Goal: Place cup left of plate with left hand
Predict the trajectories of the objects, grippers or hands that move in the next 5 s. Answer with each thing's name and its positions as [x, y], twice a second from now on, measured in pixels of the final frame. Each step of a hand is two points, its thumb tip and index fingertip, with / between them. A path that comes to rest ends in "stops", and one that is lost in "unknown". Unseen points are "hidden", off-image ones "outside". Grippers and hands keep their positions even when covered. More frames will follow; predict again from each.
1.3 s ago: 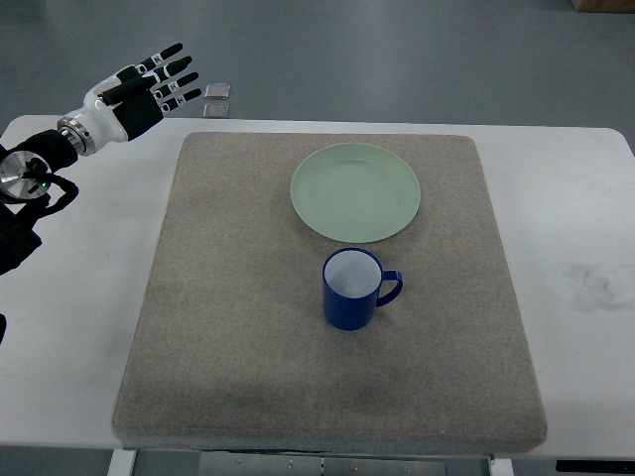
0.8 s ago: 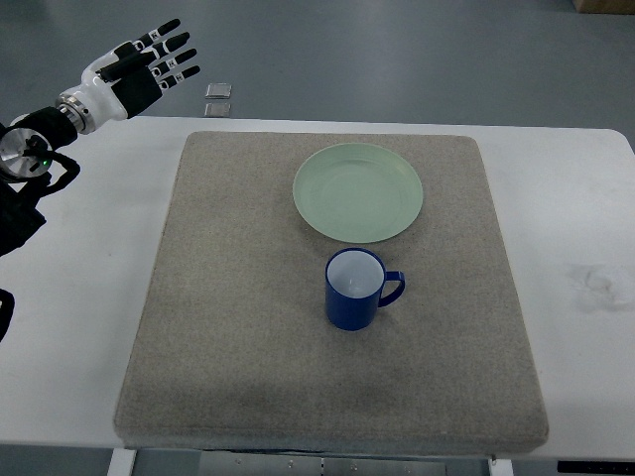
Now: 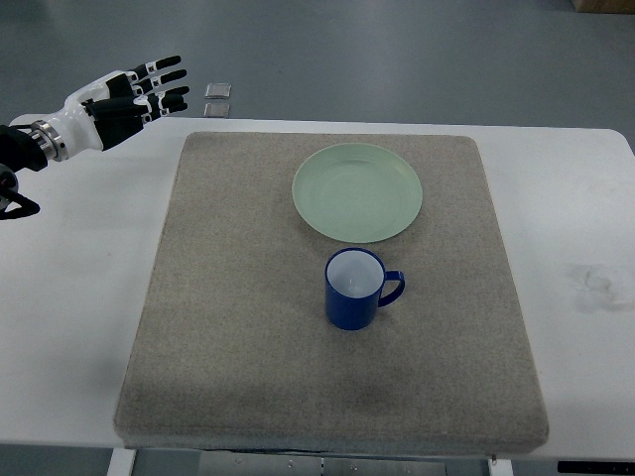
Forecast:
black and white robot hand: [185, 106]/[180, 59] [225, 166]/[232, 110] [266, 225]/[284, 161] [307, 285]/[336, 211] [326, 304]/[357, 231] [339, 314]/[372, 240] [348, 316]/[382, 241] [349, 313]/[384, 237] [350, 315]/[385, 238] [353, 318]/[389, 248] [355, 314]/[389, 256]

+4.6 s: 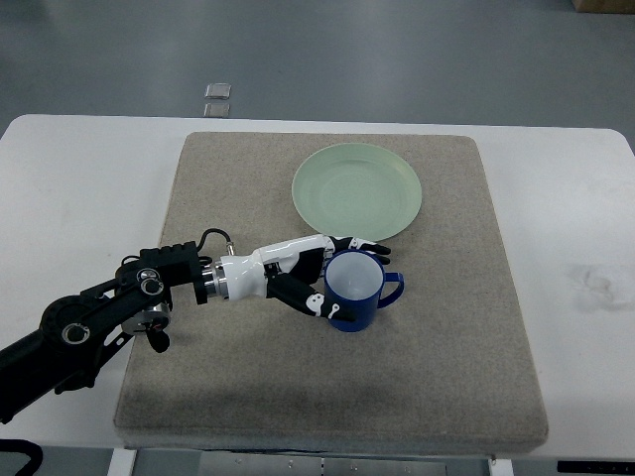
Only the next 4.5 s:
blue mug: [357, 291] [354, 294] [350, 285] [294, 205] [215, 157] [197, 176] [195, 184] stops
black and white robot hand: [354, 318]/[390, 251] [355, 313]/[388, 257] [353, 297]/[382, 252] [299, 211]/[314, 174] [221, 157]/[229, 118] [206, 177]/[209, 129] [204, 184]/[200, 119] [165, 147]/[155, 81] [103, 81]/[86, 27] [74, 56]/[68, 29]

